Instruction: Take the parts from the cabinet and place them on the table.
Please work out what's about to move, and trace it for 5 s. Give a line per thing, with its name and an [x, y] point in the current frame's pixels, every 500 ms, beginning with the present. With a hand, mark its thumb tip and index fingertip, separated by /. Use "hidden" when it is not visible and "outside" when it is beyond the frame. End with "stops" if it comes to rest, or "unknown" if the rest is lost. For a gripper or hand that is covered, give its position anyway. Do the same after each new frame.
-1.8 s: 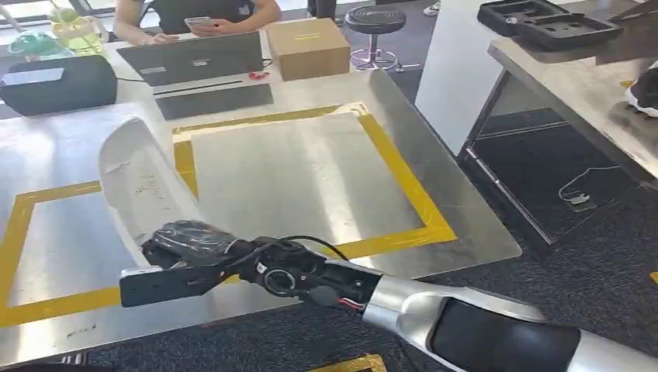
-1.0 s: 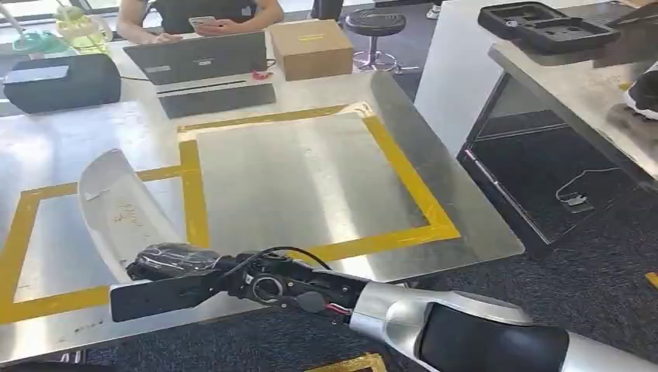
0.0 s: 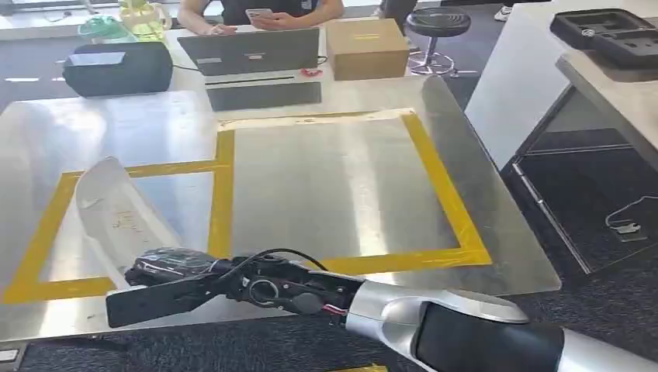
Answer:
white curved plastic panel: [124, 229] [132, 228] [138, 224] [176, 210] [226, 196] [225, 209] [219, 224] [216, 225] [219, 228] [219, 230] [224, 229]
five-fingered robot hand: [132, 289]/[126, 274] [137, 288]/[132, 272] [140, 286]/[134, 270] [169, 269]/[163, 253] [209, 251]/[203, 234] [208, 263]/[203, 245] [201, 283]/[197, 252] [190, 281]/[191, 236] [167, 263]/[167, 209] [180, 230]/[159, 182] [192, 233]/[169, 205]
laptop user's left hand (as seen): [228, 28]/[237, 31] [285, 25]/[293, 29] [303, 25]/[312, 29] [313, 24]/[322, 28] [311, 23]/[321, 28] [311, 23]/[320, 27] [311, 23]/[320, 27] [311, 23]/[320, 27] [311, 23]/[320, 27] [313, 22]/[322, 27] [316, 21]/[324, 28]
laptop user's right hand (as seen): [269, 13]/[253, 18] [329, 14]/[311, 18] [349, 14]/[330, 18] [360, 14]/[340, 18] [357, 13]/[338, 17] [356, 13]/[337, 17] [356, 14]/[336, 18] [356, 14]/[336, 19] [357, 15]/[337, 20] [357, 15]/[338, 20] [361, 17]/[343, 23]

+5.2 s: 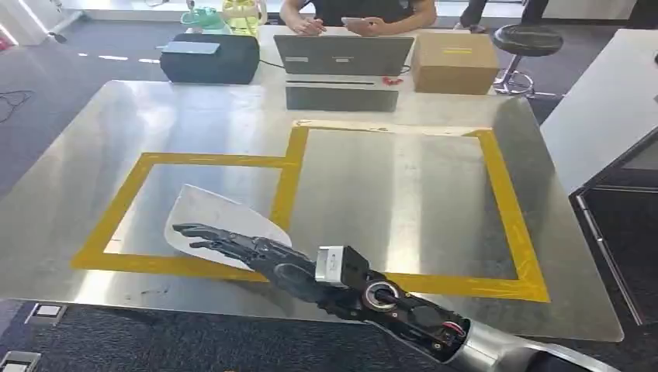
white curved plastic panel: [228, 228] [245, 225] [277, 227] [327, 233] [376, 238] [390, 245] [386, 245] [390, 245] [392, 246] [389, 252] [376, 248]
five-fingered robot hand: [189, 245]/[173, 226] [210, 256]/[196, 239] [215, 254]/[202, 237] [220, 251]/[207, 234] [224, 249]/[212, 231] [230, 245]/[219, 226] [228, 246]/[217, 227] [227, 248]/[216, 229] [225, 248]/[213, 229] [229, 247]/[218, 230] [223, 246]/[212, 228]
laptop user's left hand (as seen): [318, 21]/[325, 29] [370, 17]/[371, 27] [440, 25]/[436, 35] [523, 42]/[515, 51] [606, 58]/[594, 68] [643, 67]/[631, 76] [636, 65]/[625, 75] [640, 65]/[630, 75] [642, 67]/[630, 77] [648, 74]/[636, 84] [640, 72]/[629, 82]
laptop user's right hand (as seen): [364, 18]/[345, 25] [425, 20]/[404, 24] [491, 28]/[471, 31] [559, 43]/[542, 47] [627, 57]/[614, 63] outside outside outside outside outside outside

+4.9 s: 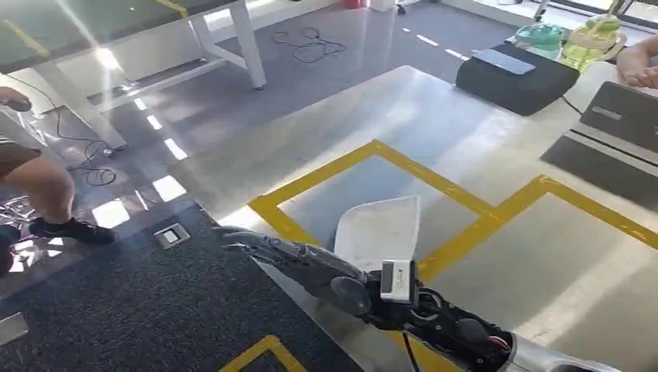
white curved plastic panel: [376, 249] [373, 246] [370, 243] [376, 243] [376, 243] [400, 255] [428, 262] [509, 293] [533, 305] [581, 321] hidden
hand of person in brown shorts: [21, 102]/[30, 104] [24, 100]/[33, 102] [27, 98]/[37, 101] [29, 97]/[39, 100] [27, 97]/[37, 100] [74, 85]/[85, 88] [128, 67]/[139, 71] [227, 53]/[237, 58] [262, 48]/[273, 52] [309, 47]/[321, 51] [366, 51]/[377, 56]

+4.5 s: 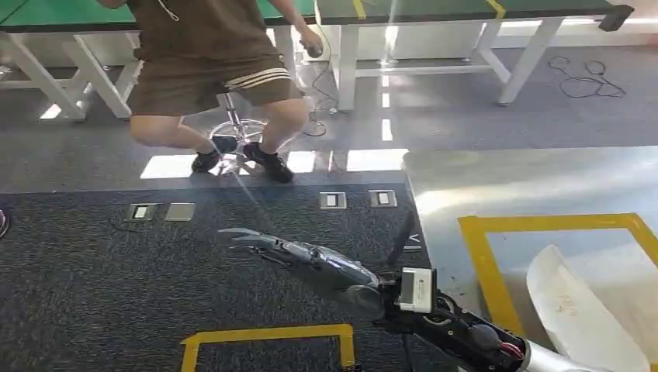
five-fingered robot hand: [229, 247]/[217, 231] [226, 248]/[214, 232] [223, 250]/[212, 233] [213, 255]/[199, 242] [215, 254]/[202, 240] [218, 254]/[205, 238] [224, 251]/[212, 236] [219, 250]/[206, 234] [260, 234]/[247, 214] [302, 219]/[289, 193] [335, 207]/[323, 177]
hand of person in brown shorts: [309, 47]/[321, 51] [366, 51]/[377, 56] [422, 55]/[434, 60] [473, 58]/[484, 63] outside outside outside outside outside outside outside

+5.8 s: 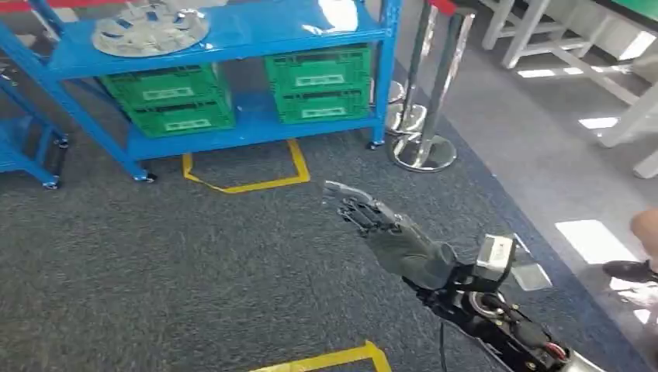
five-fingered robot hand: [337, 210]/[325, 182] [343, 207]/[330, 179] [347, 208]/[333, 179] [355, 204]/[342, 177] [375, 199]/[364, 173] [396, 194]/[387, 170] [454, 277]/[483, 254] [476, 325]/[490, 302] [479, 341]/[484, 315] [480, 347]/[479, 321] [479, 347]/[477, 323]

